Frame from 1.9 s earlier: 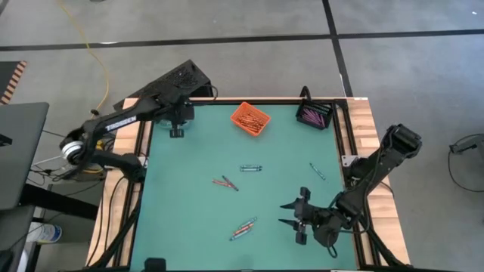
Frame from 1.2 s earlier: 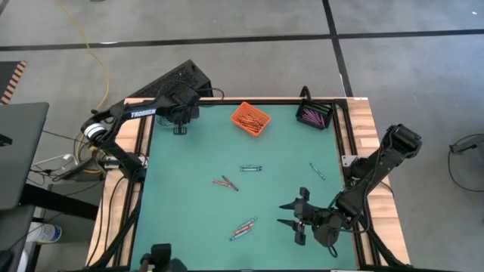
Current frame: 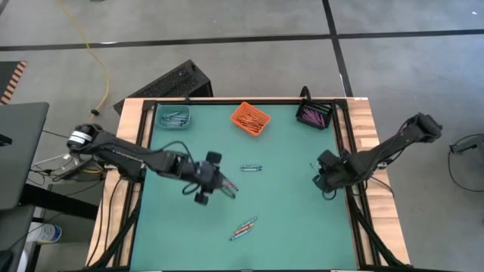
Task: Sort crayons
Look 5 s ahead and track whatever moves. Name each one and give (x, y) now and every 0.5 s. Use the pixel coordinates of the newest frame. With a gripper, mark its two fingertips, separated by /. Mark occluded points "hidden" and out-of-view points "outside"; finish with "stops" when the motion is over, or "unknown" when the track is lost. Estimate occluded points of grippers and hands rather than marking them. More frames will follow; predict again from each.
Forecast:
teal crayon: (318, 172) hidden hidden hidden (275, 186) (266, 202) (252, 203) (249, 201) (248, 201) (249, 202) (244, 186)
robot's left gripper: (226, 176)/(224, 183) (229, 202)/(226, 209) (228, 206)/(225, 214) (233, 201)/(231, 208) (247, 196)/(247, 205) (252, 190)/(252, 200) (252, 199)/(250, 209) (252, 200)/(251, 206) (251, 203)/(251, 203) (250, 206)/(250, 206) (242, 179)/(242, 179)
robot's right gripper: (320, 170)/(325, 165) (319, 172)/(324, 167) (315, 174)/(318, 171) (309, 174)/(309, 174) (277, 186)/(277, 186) (267, 202)/(267, 202) (252, 203)/(252, 203) (248, 199)/(248, 199) (248, 200)/(248, 200) (249, 201)/(249, 195) (260, 188)/(261, 179)

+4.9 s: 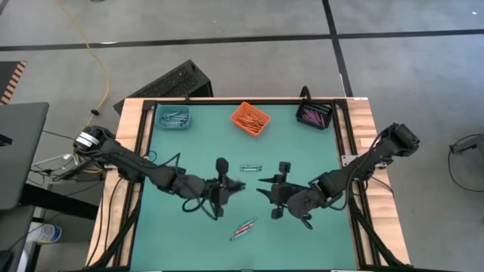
teal crayon: (244, 186) hidden hidden hidden hidden hidden (175, 117) stops
teal crayon: (251, 170) (251, 170) (251, 170) (251, 170) (251, 170) (251, 170) (251, 170) (251, 170) (252, 172) (256, 183) (260, 191)
robot's left gripper: (246, 188)/(246, 189) (214, 137)/(214, 137) (192, 113)/(192, 114) (186, 114)/(186, 114) (183, 110)/(183, 114) (209, 111)/(210, 116) (243, 148)/(242, 154) (250, 155)/(249, 160) (249, 161)/(248, 165) (249, 161)/(248, 166) (252, 158)/(252, 163)
robot's right gripper: (257, 189)/(258, 180) (272, 202)/(273, 194) (277, 212)/(279, 205) (275, 213)/(277, 206) (276, 214)/(277, 207) (275, 211)/(276, 204) (276, 214)/(278, 207) stops

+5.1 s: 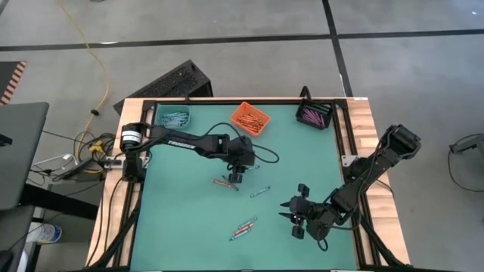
teal crayon: (250, 168) hidden hidden hidden hidden hidden hidden hidden hidden (175, 120) (175, 120)
robot's left gripper: (250, 162)/(249, 167) (247, 169)/(247, 174) (247, 171)/(247, 172) (245, 169)/(245, 169) (216, 138)/(216, 138) (179, 117)/(179, 117) (174, 116)/(175, 118) (180, 113)/(182, 118) (200, 135)/(201, 141) (206, 153)/(207, 159) (210, 159)/(210, 165)
robot's right gripper: (280, 214)/(281, 207) (279, 213)/(281, 206) (279, 212)/(280, 204) (279, 212)/(280, 204) (279, 211)/(281, 204) (278, 210)/(279, 203) (275, 207)/(276, 200) (273, 201)/(273, 194) (271, 194)/(270, 187) (268, 198)/(268, 192) (268, 196)/(268, 195)

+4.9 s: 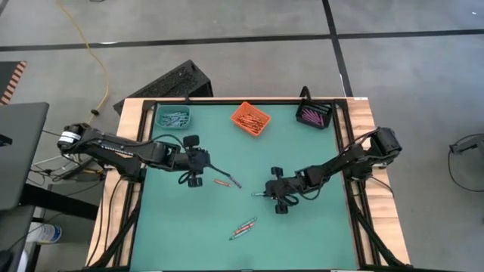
teal crayon: (262, 194) (261, 199) (260, 206) (259, 211) (255, 209) (254, 211) (255, 213) (248, 204) hidden hidden hidden
robot's left gripper: (207, 157)/(208, 163) (231, 174)/(231, 181) (248, 196)/(247, 204) (250, 206)/(249, 214) (254, 207)/(253, 216) (253, 210)/(252, 216) (253, 214)/(253, 215) (252, 208)/(252, 208) (213, 150)/(213, 150) (186, 116)/(186, 116) (183, 114)/(183, 115)
robot's right gripper: (268, 196)/(268, 196) (263, 193)/(263, 193) (262, 206)/(262, 206) (261, 210)/(261, 210) (254, 206)/(254, 206) (257, 210)/(257, 210) (256, 210)/(256, 210) (256, 197)/(256, 190) (271, 196)/(273, 187) (273, 204)/(275, 196) (271, 211)/(273, 202)

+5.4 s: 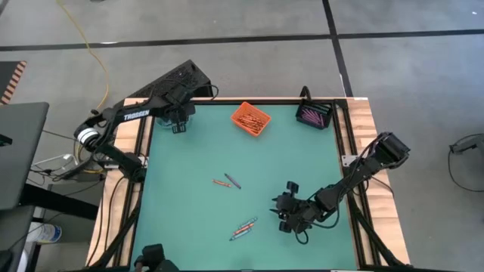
robot's left gripper: (180, 111)/(181, 115) (192, 117)/(193, 123) (206, 159)/(207, 166) (206, 187)/(206, 194) (212, 216)/(211, 223) (216, 223)/(215, 230) (217, 223)/(216, 230) (217, 222)/(216, 229) (218, 223)/(217, 230) stops
robot's right gripper: (271, 209)/(272, 201) (264, 202)/(266, 193) (249, 185)/(251, 177) (236, 187)/(238, 179) (248, 222)/(246, 214) (255, 217)/(253, 212) (255, 209)/(254, 203) (256, 225)/(255, 218) (258, 220)/(257, 214) (260, 216)/(260, 215) (261, 212)/(261, 212)

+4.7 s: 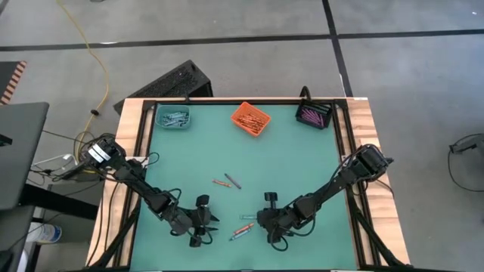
teal crayon: (251, 218) (251, 212) (240, 218) (232, 228) (230, 236) (228, 243) hidden hidden hidden (170, 115) (170, 117)
robot's left gripper: (219, 222)/(218, 230) (223, 214)/(223, 222) (229, 212)/(229, 219) (218, 237)/(218, 245) (225, 241)/(225, 249) (228, 247)/(228, 249) (232, 237)/(232, 238) (234, 158)/(234, 159) (198, 109)/(198, 110) (179, 104)/(179, 104) (175, 114)/(177, 116)
robot's right gripper: (260, 215)/(260, 215) (259, 210)/(259, 209) (248, 217)/(248, 217) (243, 224)/(243, 224) (239, 236)/(239, 236) (238, 238)/(238, 238) (240, 226)/(240, 222) (262, 208)/(264, 199) (272, 216)/(276, 209) stops

